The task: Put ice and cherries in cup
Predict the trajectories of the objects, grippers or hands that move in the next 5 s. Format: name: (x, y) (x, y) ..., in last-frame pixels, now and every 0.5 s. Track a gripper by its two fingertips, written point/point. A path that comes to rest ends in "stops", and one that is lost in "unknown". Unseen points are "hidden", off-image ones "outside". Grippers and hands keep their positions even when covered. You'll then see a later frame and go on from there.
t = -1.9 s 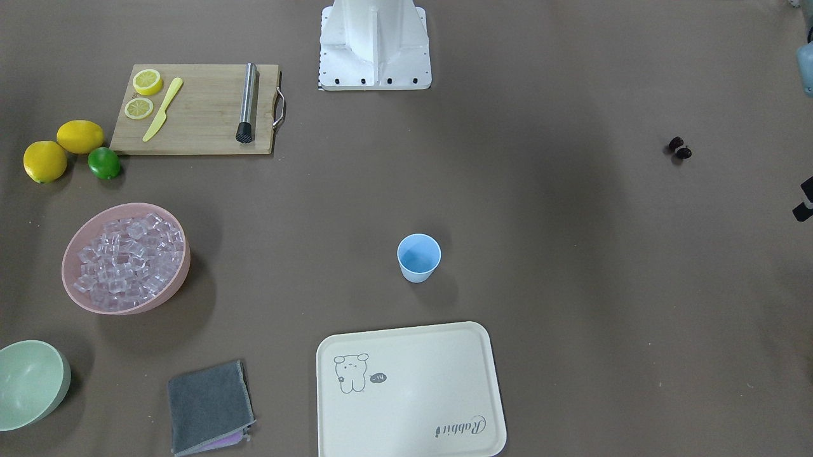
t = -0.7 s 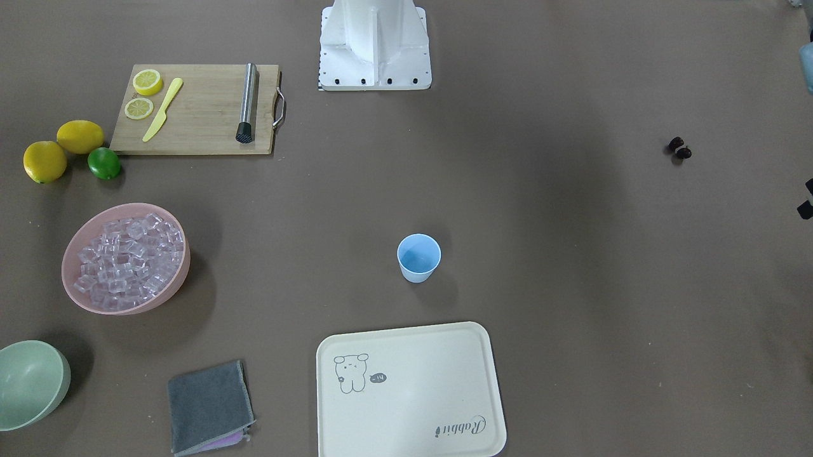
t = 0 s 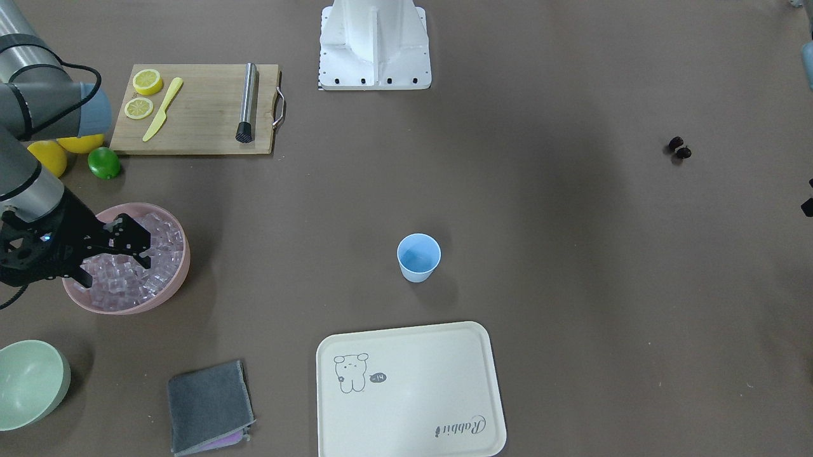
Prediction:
clear ice cube: (122, 287) (122, 287) (122, 287) (123, 288) (123, 288) (113, 288) (134, 285) (188, 277) (291, 267) (380, 258) (407, 253)
robot's right gripper: (149, 267)/(95, 284) (167, 264)/(118, 283) (153, 273)/(104, 294) (148, 276)/(103, 297) (136, 284)/(118, 292) (120, 283)/(105, 290) (117, 281)/(102, 288) (163, 277)/(146, 284) (299, 260)/(283, 265) (410, 243)/(395, 247) (435, 244)/(421, 248)

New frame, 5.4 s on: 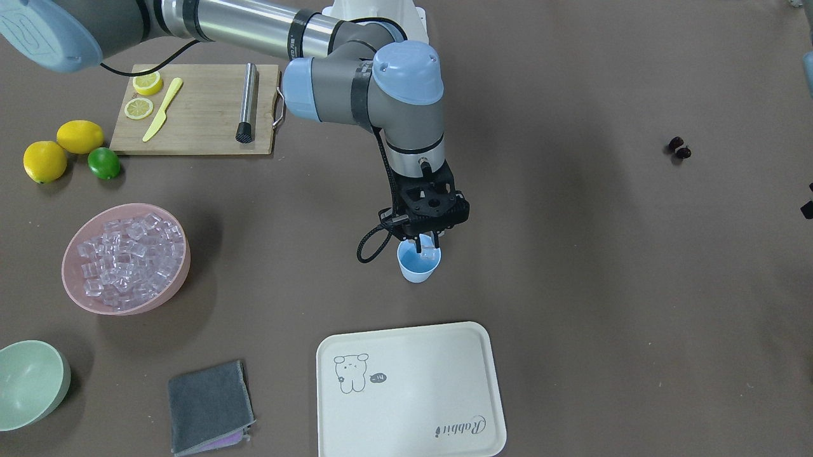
clear ice cube: (427, 250) (418, 259) stops
robot's left gripper: outside/(806, 216) outside/(806, 215) outside/(808, 214) outside/(807, 208) outside/(811, 206) outside stops
robot's right gripper: (434, 249)/(419, 253) (449, 234)/(399, 249) (306, 223)/(251, 241) (166, 216)/(109, 233) (166, 227)/(113, 245) (160, 235)/(108, 254) (161, 235)/(109, 255) (166, 235)/(123, 252) (150, 244)/(141, 248) (141, 247)/(141, 247) (155, 246)/(126, 257)

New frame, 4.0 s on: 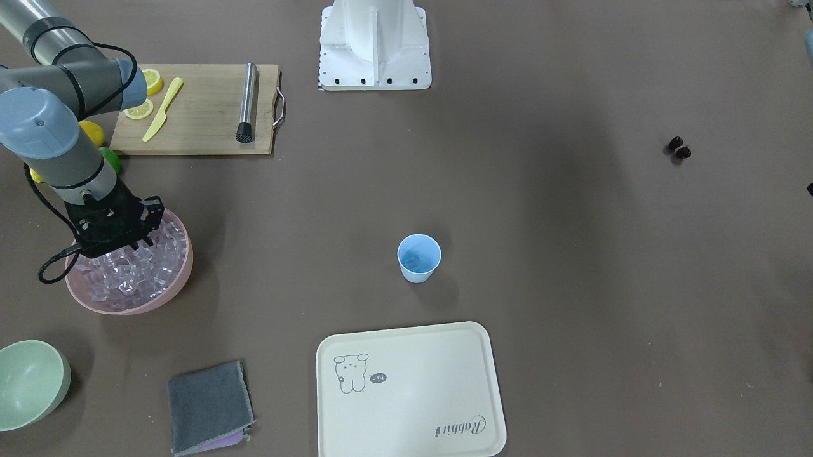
clear ice cube: (135, 260) (135, 262) (135, 264) (136, 265) (137, 268) (138, 271) (138, 271) (138, 271) (137, 270) (178, 251) (233, 224)
robot's right gripper: (150, 244)/(141, 248) (141, 247)/(141, 247) (155, 246)/(126, 257) (163, 250)/(110, 270) (165, 259)/(114, 278) (163, 261)/(118, 278) (158, 263)/(124, 276) (153, 265)/(128, 274) (152, 264)/(127, 273) (155, 240)/(126, 249) (266, 217)/(238, 224)

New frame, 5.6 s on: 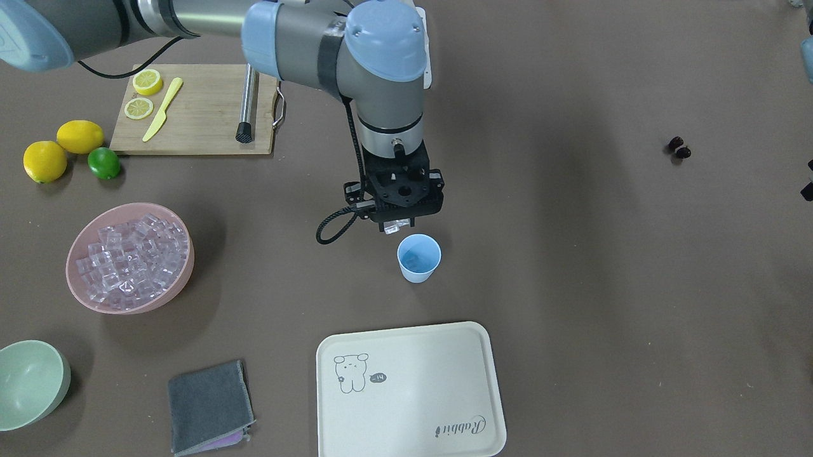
clear ice cube: (395, 226) (409, 238) (416, 245) (420, 248) (421, 255) (420, 264) stops
robot's left gripper: outside/(807, 199) outside/(806, 203) outside/(804, 203) outside/(795, 199) outside/(789, 190) (798, 165)/(755, 153) (745, 157)/(709, 146) (716, 158)/(682, 147) (696, 162)/(663, 152) (692, 160)/(669, 154) (690, 160)/(681, 158)
robot's right gripper: (412, 224)/(386, 229) (429, 239)/(403, 243) (436, 248)/(412, 252) (435, 250)/(412, 254) (443, 248)/(403, 253) (401, 235)/(345, 246) (176, 207)/(109, 228) outside outside outside outside

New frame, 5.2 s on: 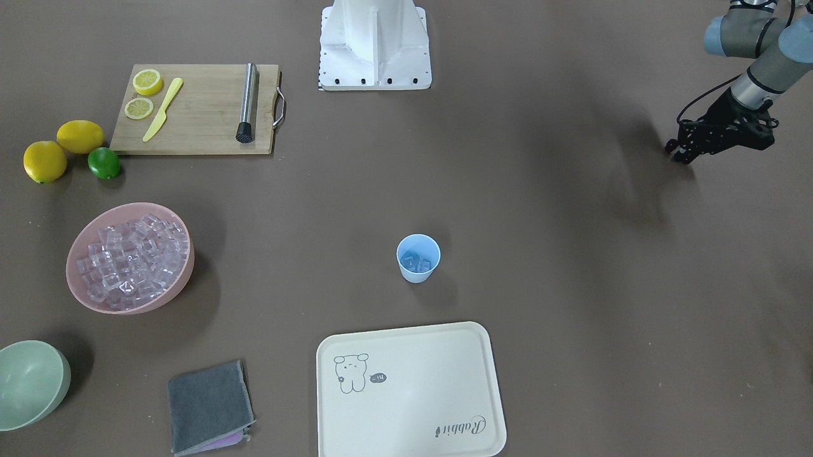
dark red cherries: (676, 151) (655, 158) (590, 181) (499, 214) (458, 237) (420, 259) (413, 261) stops
robot's left gripper: (689, 161)/(681, 159) (667, 160)/(659, 158) (599, 200)/(590, 198) (506, 218)/(495, 216) (446, 253)/(435, 252) (429, 263)/(419, 262) (424, 255)/(409, 254) (462, 263)/(416, 260) (642, 272)/(595, 271) outside/(804, 238) outside

